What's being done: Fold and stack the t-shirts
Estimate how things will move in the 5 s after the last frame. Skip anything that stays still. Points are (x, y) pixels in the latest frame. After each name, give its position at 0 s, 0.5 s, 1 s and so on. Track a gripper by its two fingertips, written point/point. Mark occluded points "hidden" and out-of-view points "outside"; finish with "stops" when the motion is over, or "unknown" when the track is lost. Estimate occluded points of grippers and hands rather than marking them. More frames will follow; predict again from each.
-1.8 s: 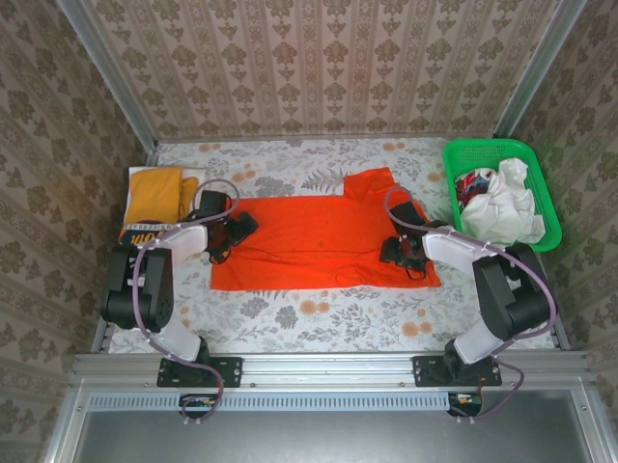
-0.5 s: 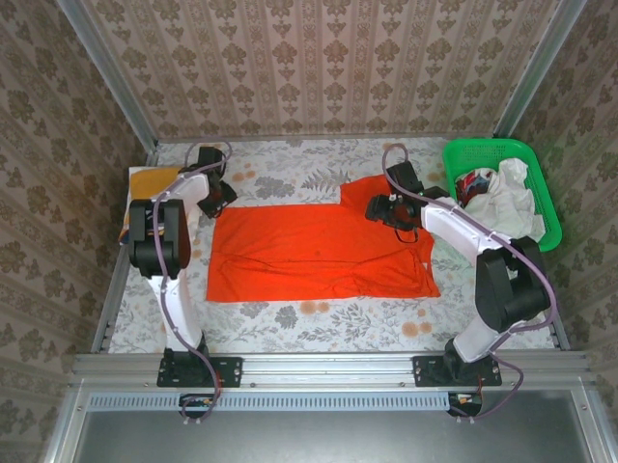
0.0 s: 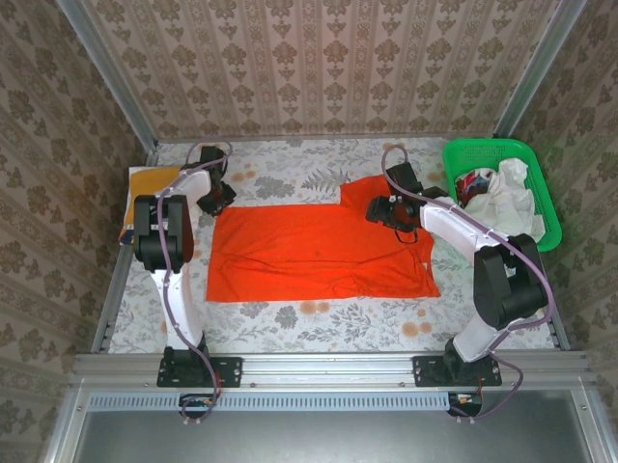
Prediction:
orange t-shirt: (324, 249) (324, 249) (324, 249) (324, 249) (324, 249) (323, 249) (323, 254) (323, 263) (323, 268) (323, 272) (323, 274)
robot's left gripper: (220, 209)/(226, 203) (221, 207)/(221, 207) (221, 207)/(221, 207) (221, 207)/(221, 207) (224, 207)/(224, 206) (219, 199)/(219, 199) (215, 209)/(215, 209) (211, 221)/(211, 221) (208, 240)/(208, 240) (205, 262)/(205, 262) (209, 282)/(210, 282)
robot's right gripper: (374, 214)/(394, 220) (376, 195)/(395, 200) (389, 183)/(400, 185) (392, 189)/(394, 189) (395, 187)/(395, 187) (403, 184)/(403, 184) (412, 199)/(412, 199) (421, 223)/(421, 223) (425, 247)/(425, 247) (427, 255)/(427, 255) (426, 273)/(426, 273)

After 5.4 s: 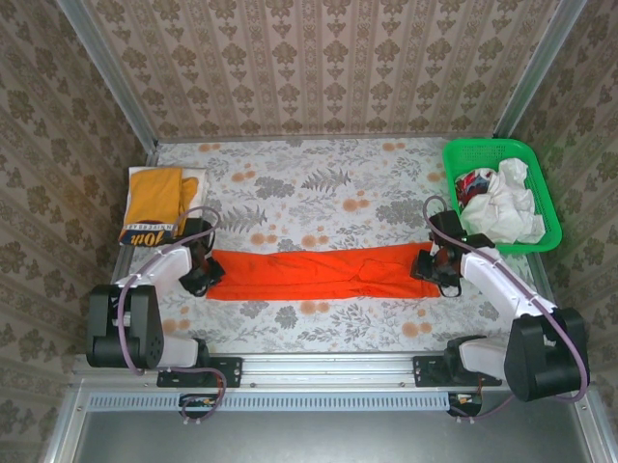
orange t-shirt: (323, 274) (323, 274) (323, 274) (323, 274) (323, 274) (323, 274) (320, 264) (306, 244) (306, 244) (308, 243) (301, 236)
robot's left gripper: (208, 286)/(214, 282) (208, 264)/(239, 249) (237, 263)/(268, 251) (238, 262)/(269, 250) (238, 263)/(269, 251) (244, 264)/(273, 250) (244, 264)/(271, 249) (256, 277)/(284, 263) (236, 278)/(255, 266) (247, 285)/(255, 280) (255, 310)/(268, 301)
robot's right gripper: (418, 274)/(431, 277) (384, 251)/(402, 251) (366, 264)/(369, 264) (364, 263)/(365, 263) (348, 261)/(357, 259) (384, 260)/(407, 265) (388, 246)/(406, 253) (347, 180)/(365, 186) (353, 188)/(369, 194) (343, 193)/(352, 196) (328, 169)/(336, 173)

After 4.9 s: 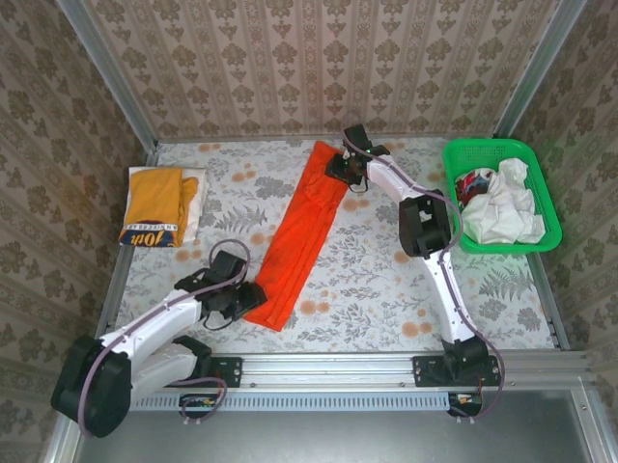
orange t-shirt: (301, 235) (299, 236) (299, 237) (301, 240) (324, 228) (333, 224) (333, 224) (333, 223) (333, 223) (337, 227) (338, 212)
robot's left gripper: (253, 307)/(265, 300) (247, 301)/(272, 284) (220, 267)/(247, 250) (221, 266)/(248, 250) (237, 262)/(265, 248) (233, 242)/(260, 229) (229, 238)/(254, 225) (227, 241)/(253, 228) (225, 238)/(251, 227) (225, 218)/(255, 227) (240, 227)/(264, 251)
robot's right gripper: (331, 172)/(339, 175) (326, 170)/(339, 175) (311, 207)/(324, 208) (303, 245)/(315, 245) (332, 223)/(345, 225) (320, 260)/(335, 244) (315, 307)/(318, 286) (317, 306)/(318, 293) (321, 299)/(321, 299) (332, 301)/(332, 301) (336, 257)/(336, 256)

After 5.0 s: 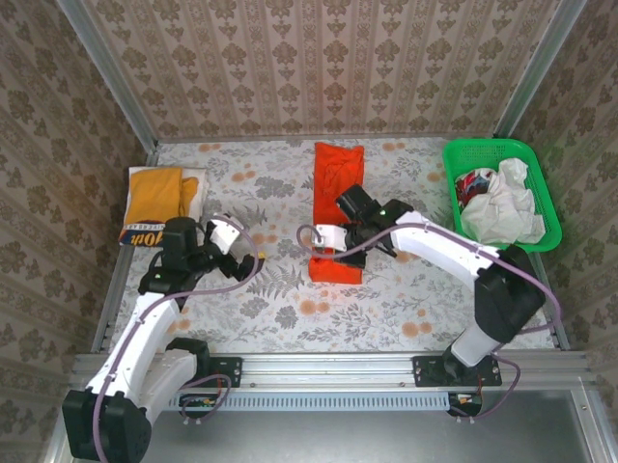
orange t-shirt: (338, 212) (338, 209) (338, 205) (338, 205) (338, 205) (338, 205) (338, 205) (338, 205) (338, 205) (337, 211) (339, 237)
robot's left gripper: (240, 228)/(265, 252) (246, 234)/(268, 260) (246, 233)/(268, 259) (247, 233)/(268, 259) (247, 233)/(268, 260) (248, 235)/(269, 261) (248, 235)/(269, 262) (251, 237)/(271, 263) (251, 236)/(271, 263) (252, 235)/(274, 254) (265, 229)/(289, 244)
robot's right gripper: (336, 256)/(336, 256) (339, 221)/(339, 221) (341, 217)/(341, 217) (343, 217)/(343, 217) (341, 217)/(341, 217) (340, 217)/(341, 214) (344, 217)/(352, 193) (335, 269)/(336, 244) (335, 264)/(335, 253) (336, 266)/(336, 266) (345, 290)/(345, 290)

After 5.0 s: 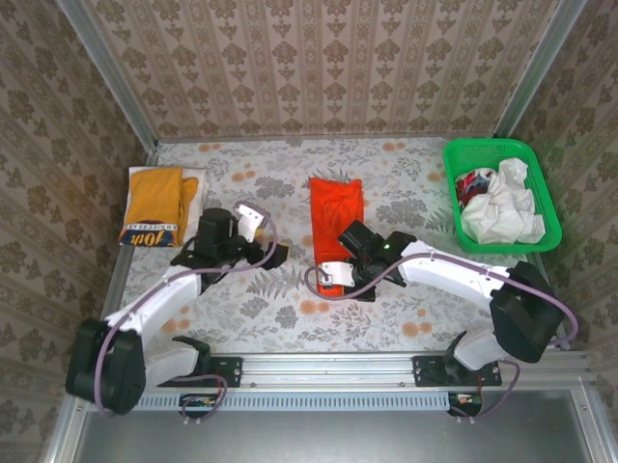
orange t-shirt: (339, 237) (339, 238) (339, 238) (340, 238) (341, 238) (341, 238) (342, 237) (342, 233) (342, 229) (341, 226) (341, 224)
robot's left gripper: (265, 230)/(289, 245) (293, 215)/(311, 205) (312, 212)/(319, 208) (319, 214)/(319, 214) (320, 224)/(320, 224) (321, 233)/(321, 233) stops
robot's right gripper: (345, 290)/(345, 290) (347, 291)/(346, 290) (347, 291)/(347, 291) (347, 292)/(347, 292) (345, 292)/(345, 292) (346, 255)/(346, 255) (346, 215)/(346, 215) (343, 201)/(343, 201) (346, 199)/(346, 199) (340, 198)/(340, 197) (340, 193)/(349, 171)

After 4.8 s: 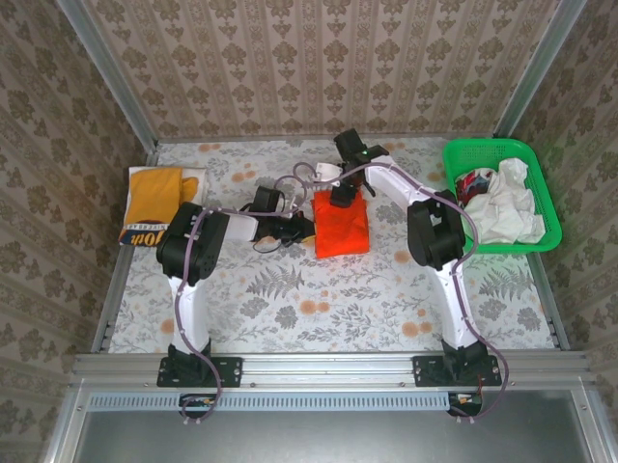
orange t-shirt: (341, 224) (341, 224) (341, 224) (341, 225) (341, 226) (341, 226) (341, 225) (341, 225) (333, 225) (313, 226) (276, 222)
robot's left gripper: (319, 234)/(319, 234) (310, 234)/(316, 230) (313, 219)/(321, 216) (321, 224)/(324, 223) (302, 222)/(329, 216) (309, 232)/(334, 222) (316, 230)/(338, 221) (325, 229)/(342, 222) (336, 227)/(337, 227) (317, 227)/(318, 226) (271, 219)/(272, 219)
robot's right gripper: (337, 199)/(341, 179) (345, 172)/(367, 158) (352, 220)/(361, 219) (350, 236)/(362, 234) (360, 212)/(384, 215) (357, 224)/(365, 227) (358, 225)/(359, 225) (358, 225)/(359, 225) (357, 224)/(358, 224) (345, 218)/(368, 219) (297, 237)/(318, 216)

